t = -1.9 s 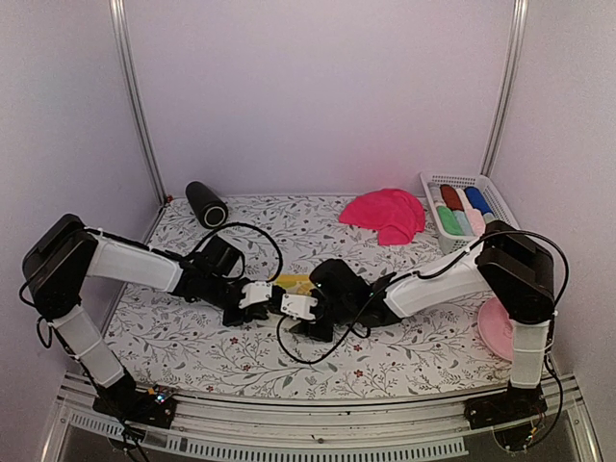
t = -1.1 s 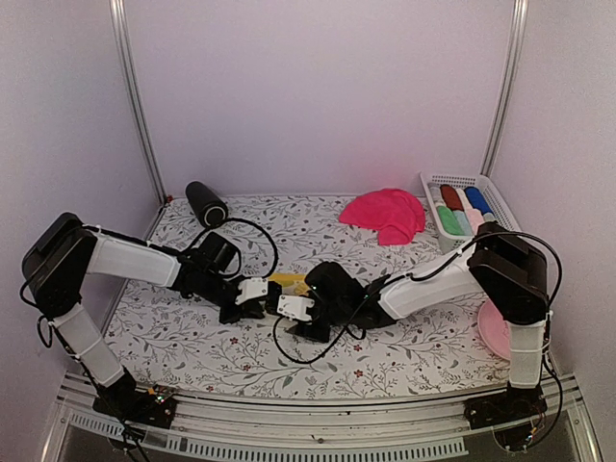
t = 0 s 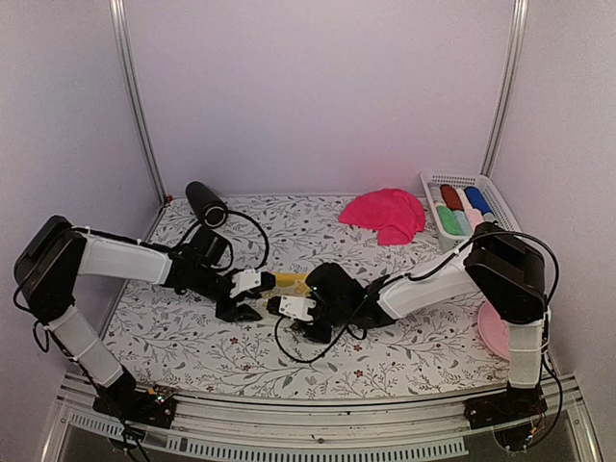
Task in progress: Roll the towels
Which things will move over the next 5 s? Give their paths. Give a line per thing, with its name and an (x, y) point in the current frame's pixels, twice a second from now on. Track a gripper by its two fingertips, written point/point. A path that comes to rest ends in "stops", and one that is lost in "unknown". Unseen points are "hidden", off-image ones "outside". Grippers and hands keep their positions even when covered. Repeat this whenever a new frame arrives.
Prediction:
robot's left gripper: (259, 298)/(259, 318) (243, 306)/(244, 330) (255, 311)/(254, 333) (258, 308)/(258, 327) (256, 308)/(256, 330) (262, 307)/(261, 328) (263, 316)/(262, 321) (264, 319)/(264, 321) (265, 317)/(264, 319) (269, 315)/(268, 317) (271, 314)/(271, 317)
robot's right gripper: (293, 328)/(294, 322) (292, 328)/(293, 323) (291, 327)/(292, 323) (291, 327)/(292, 324) (292, 326)/(293, 323) (292, 326)/(294, 323) (293, 326)/(295, 323) (306, 326)/(310, 314) (301, 342)/(302, 317) (294, 337)/(297, 312) (293, 332)/(296, 306)

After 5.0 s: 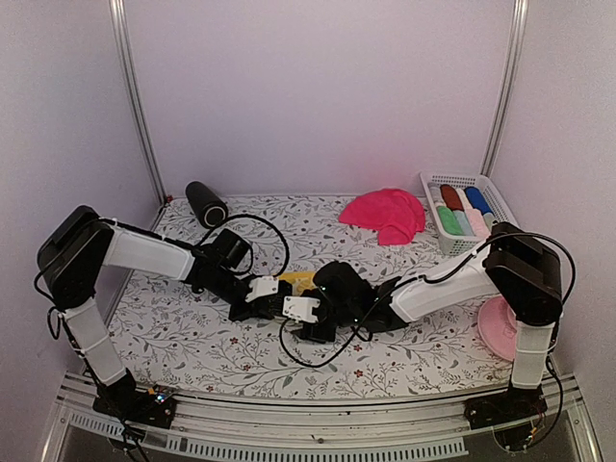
robot's left gripper: (271, 314)/(271, 317) (271, 314)/(271, 318) (261, 304)/(260, 323) (247, 299)/(248, 322) (245, 301)/(246, 323) (257, 296)/(257, 317) (267, 298)/(266, 310) (266, 312)/(266, 314) (267, 311)/(267, 311) stops
robot's right gripper: (293, 333)/(296, 307) (296, 325)/(298, 312) (295, 320)/(296, 314) (295, 313)/(297, 309) (296, 302)/(297, 299) (293, 298)/(295, 296) (295, 301)/(297, 299) (297, 300)/(301, 295) (314, 309)/(318, 290) (294, 329)/(295, 304) (293, 332)/(294, 309)

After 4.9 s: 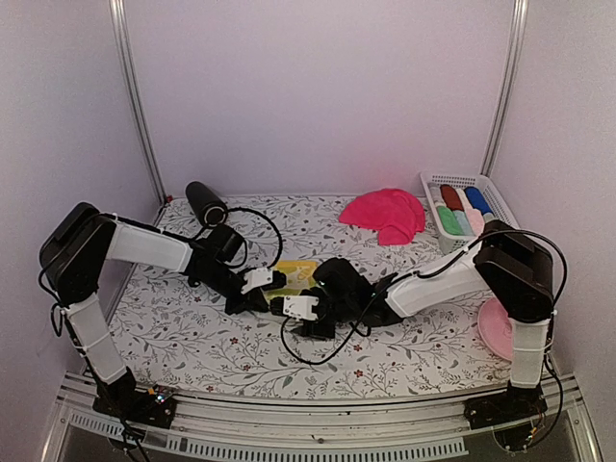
robot's left gripper: (265, 309)/(265, 309) (265, 308)/(265, 310) (251, 297)/(251, 319) (248, 307)/(248, 331) (259, 302)/(258, 321) (264, 313)/(263, 329) (267, 324)/(267, 325) (277, 325)/(277, 325) (275, 320)/(275, 320) stops
robot's right gripper: (292, 332)/(294, 308) (293, 322)/(294, 313) (290, 327)/(290, 322) (287, 324)/(288, 320) (289, 323)/(290, 321) (290, 323)/(291, 321) (292, 323)/(294, 320) (312, 326)/(319, 312) (313, 339)/(316, 314) (300, 340)/(302, 314) (300, 338)/(302, 312)

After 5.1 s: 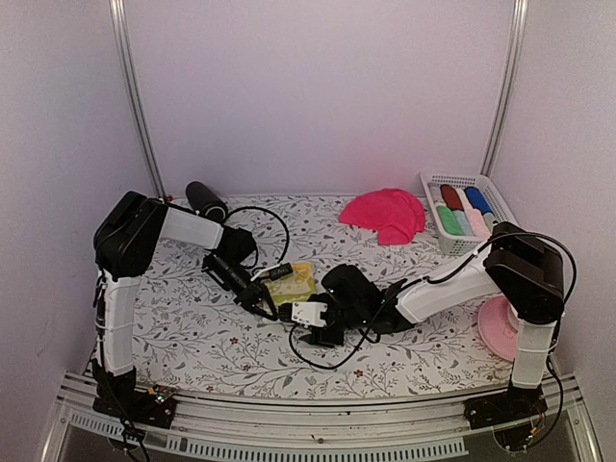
yellow patterned towel: (291, 292) (290, 292) (290, 292) (290, 292) (293, 294) (296, 296) (296, 296) (296, 296) (296, 296) (304, 298) (313, 303)
robot's left gripper: (275, 318)/(275, 318) (275, 318)/(275, 318) (274, 312)/(273, 316) (258, 285)/(258, 306) (273, 277)/(273, 318) (288, 301)/(288, 337) (290, 304)/(292, 330) (292, 309)/(293, 331) (293, 310)/(294, 321) (305, 316)/(305, 318) (309, 323)/(309, 325)
robot's right gripper: (301, 338)/(302, 312) (297, 330)/(299, 307) (296, 318)/(297, 310) (296, 315)/(297, 310) (300, 312)/(302, 309) (304, 315)/(305, 312) (302, 313)/(304, 310) (302, 310)/(304, 307) (302, 309)/(304, 307) (319, 306)/(327, 297) (350, 311)/(361, 291)

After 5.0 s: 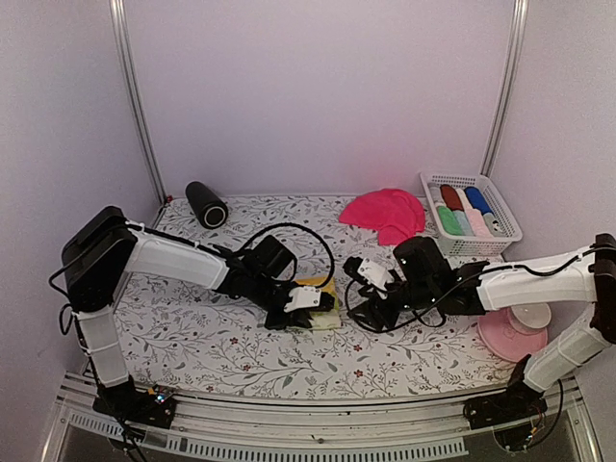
robot's left gripper: (309, 323)/(309, 325) (308, 322)/(308, 324) (308, 322)/(308, 324) (304, 314)/(300, 329) (282, 284)/(281, 318) (286, 291)/(284, 330) (292, 297)/(291, 326) (293, 301)/(291, 318) (296, 307)/(295, 314) (298, 313)/(298, 317) (301, 309)/(300, 313)
robot's right gripper: (348, 315)/(359, 294) (321, 338)/(328, 312) (317, 328)/(319, 317) (316, 325)/(316, 323) (316, 316)/(317, 314) (315, 312)/(315, 309) (312, 314)/(313, 311) (312, 314)/(313, 311) (314, 314)/(315, 310) (334, 309)/(341, 290) (322, 328)/(328, 302)

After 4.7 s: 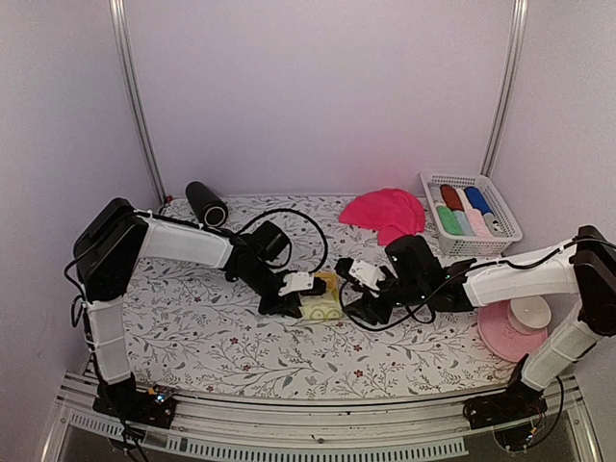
robot's left gripper: (299, 311)/(298, 315) (301, 308)/(300, 312) (300, 309)/(299, 313) (299, 308)/(297, 314) (296, 303)/(294, 316) (262, 265)/(265, 299) (262, 289)/(263, 320) (279, 299)/(277, 326) (285, 302)/(284, 315) (288, 308)/(287, 310) (293, 303)/(293, 306)
robot's right gripper: (343, 311)/(352, 290) (313, 322)/(318, 299) (315, 316)/(317, 303) (313, 311)/(313, 303) (311, 309)/(312, 305) (307, 313)/(307, 308) (302, 310)/(303, 306) (300, 310)/(301, 307) (299, 313)/(300, 310) (301, 313)/(304, 306) (326, 308)/(332, 290)

